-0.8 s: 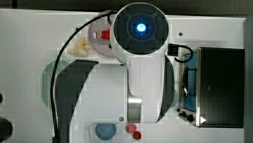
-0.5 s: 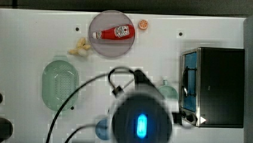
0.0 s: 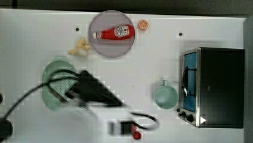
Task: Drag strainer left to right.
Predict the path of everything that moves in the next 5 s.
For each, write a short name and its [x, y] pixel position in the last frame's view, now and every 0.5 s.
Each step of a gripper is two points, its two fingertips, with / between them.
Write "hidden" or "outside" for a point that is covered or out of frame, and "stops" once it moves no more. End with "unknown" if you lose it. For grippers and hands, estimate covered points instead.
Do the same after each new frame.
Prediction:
green oval strainer: [60, 85] [60, 85] [60, 85] [60, 85] [60, 85] [66, 85] [80, 85] [98, 86] [114, 86] [127, 87] [139, 87]
gripper: [111, 110]/[88, 89] [60, 103]/[47, 86] [50, 104]/[45, 87] [61, 96]/[60, 79] [72, 94]/[72, 77] [78, 94]/[78, 78] [93, 95]/[95, 78] [109, 93]/[111, 77] [125, 95]/[127, 80] [137, 95]/[138, 79] [149, 94]/[150, 78]

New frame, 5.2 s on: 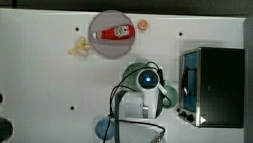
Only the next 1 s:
gripper: [148, 95]/[147, 80] [144, 94]/[136, 76] [146, 103]/[131, 81]

